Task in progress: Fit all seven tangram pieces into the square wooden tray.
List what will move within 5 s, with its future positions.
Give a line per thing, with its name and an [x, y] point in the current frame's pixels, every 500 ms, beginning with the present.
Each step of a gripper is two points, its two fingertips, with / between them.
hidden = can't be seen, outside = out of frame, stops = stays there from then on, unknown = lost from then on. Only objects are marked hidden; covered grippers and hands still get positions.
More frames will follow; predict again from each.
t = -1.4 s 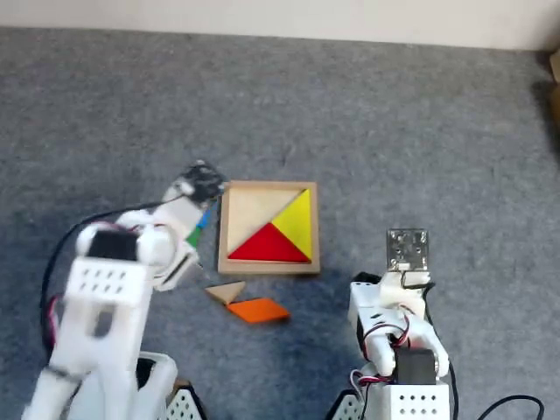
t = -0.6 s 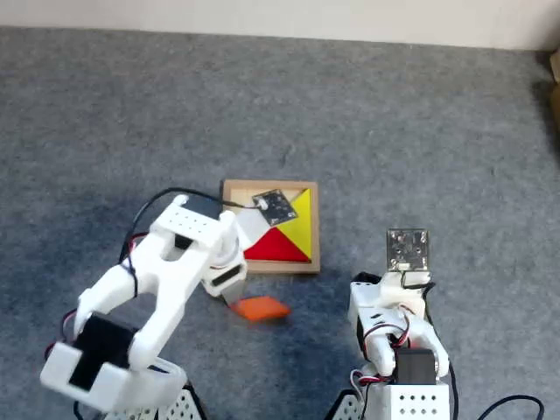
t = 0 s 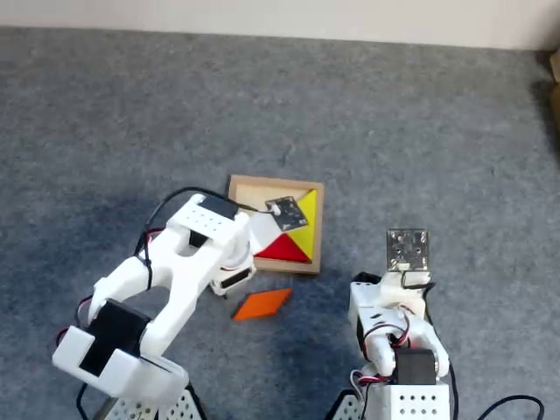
small tan triangle: hidden hidden [230, 221] [236, 225] [240, 228] [239, 234] stops
left gripper: [227, 293]/[220, 278] [233, 263]/[221, 252] [239, 233]/[222, 226] [253, 222]/[226, 218] [263, 223]/[224, 220] [256, 226]/[212, 222] [242, 216]/[199, 212] [213, 247]/[172, 234] [202, 251]/[164, 238] [196, 249]/[160, 237] [197, 249]/[161, 236]

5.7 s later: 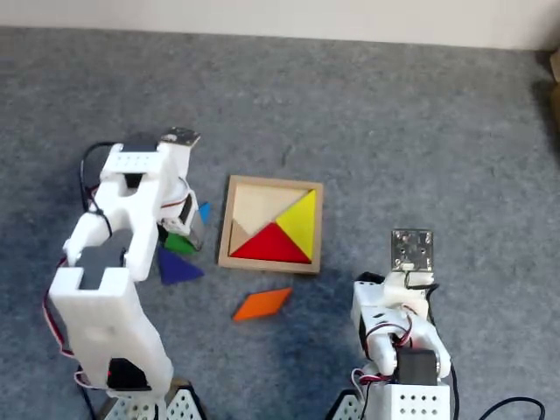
green square: [181, 239] [198, 227] [226, 209] [250, 205] [255, 212] [256, 211] [254, 212] [252, 213] [250, 214] [252, 219] [253, 221]
left gripper: [199, 249]/[163, 234] [215, 237]/[182, 221] [243, 220]/[212, 203] [266, 217]/[236, 197] [269, 220]/[239, 198] [268, 211]/[238, 192] [263, 208]/[236, 191] [258, 207]/[234, 192] [252, 200]/[231, 187] [245, 205]/[228, 192] [242, 206]/[223, 192]

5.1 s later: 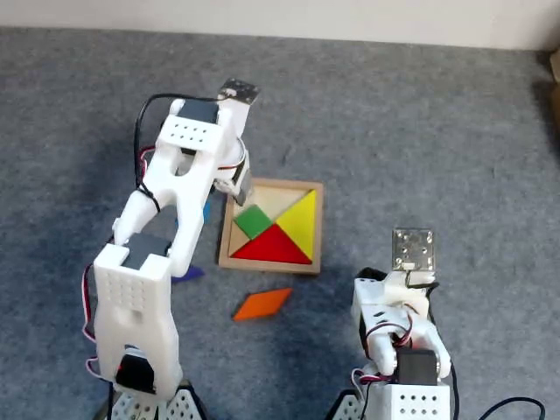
small light blue triangle: [197, 216] [197, 216] [195, 217] [192, 217] [191, 218] hidden hidden hidden hidden hidden [276, 207]
left gripper: [242, 206]/[222, 192] [217, 186]/[189, 171] [213, 204]/[187, 186] [209, 221]/[185, 201] [206, 235]/[184, 213] [215, 230]/[198, 208] [226, 224]/[213, 204] [246, 222]/[239, 202] [270, 223]/[268, 201] [275, 222]/[271, 194] [298, 207]/[280, 184]

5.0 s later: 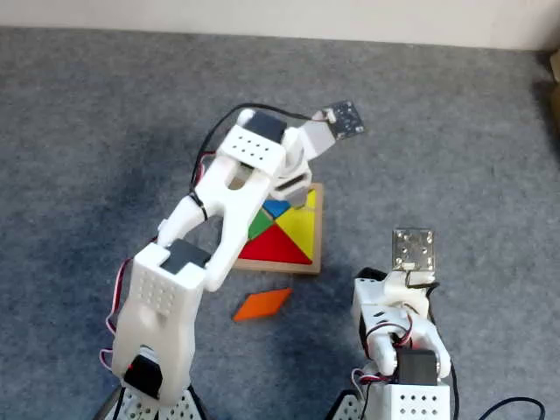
orange parallelogram: [262, 304] [262, 304] [262, 304] [262, 304] [262, 304] [262, 304] [262, 304] [266, 304] [266, 304] [261, 306] [260, 267]
left gripper: [298, 207]/[280, 184] [269, 196]/[252, 177] [268, 210]/[250, 188] [268, 223]/[248, 199] [269, 249]/[248, 220] [265, 298]/[250, 272] [265, 308]/[250, 282] [270, 312]/[257, 285] [270, 327]/[258, 294] [264, 317]/[257, 296] [264, 277]/[255, 257]

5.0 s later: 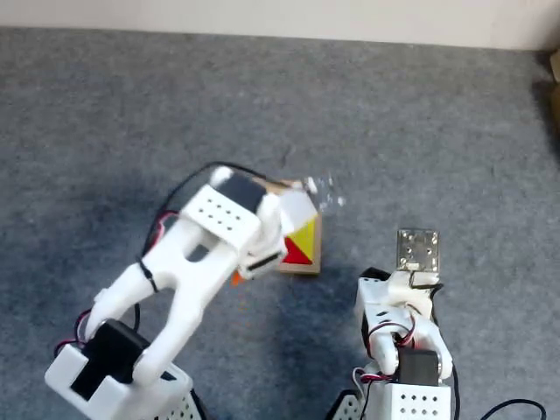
orange parallelogram: [260, 267] [270, 234] [280, 201] [281, 192] [277, 195] [275, 194] [275, 194] [276, 194] [277, 194] [284, 196] [287, 196]
left gripper: [264, 277]/[255, 257] [272, 245]/[265, 224] [279, 212]/[275, 191] [278, 207]/[274, 179] [268, 206]/[260, 177] [259, 194]/[247, 170] [259, 192]/[246, 170] [252, 189]/[240, 169] [248, 194]/[235, 175] [253, 183]/[237, 164] [235, 176]/[215, 156]

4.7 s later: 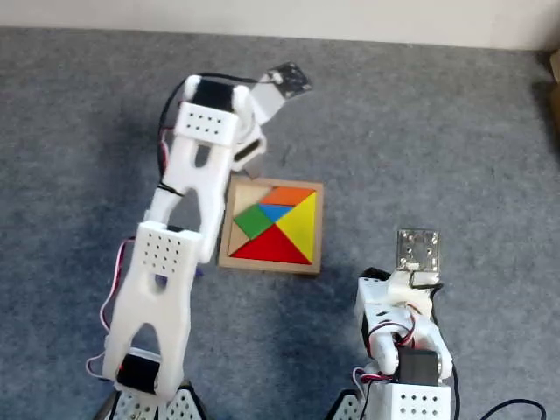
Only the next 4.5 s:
dark blue triangle: [176, 268] [176, 268] [176, 268] [176, 268] [176, 267] [177, 265] [176, 264] [179, 243] [192, 199] hidden
left gripper: [255, 178]/[238, 159] [225, 192]/[200, 173] [200, 232]/[160, 217] [191, 259]/[155, 267] [187, 264]/[158, 282] [184, 260]/[161, 280] [180, 258]/[164, 276] [185, 238]/[171, 246] [208, 202]/[194, 201] [244, 207]/[230, 199]

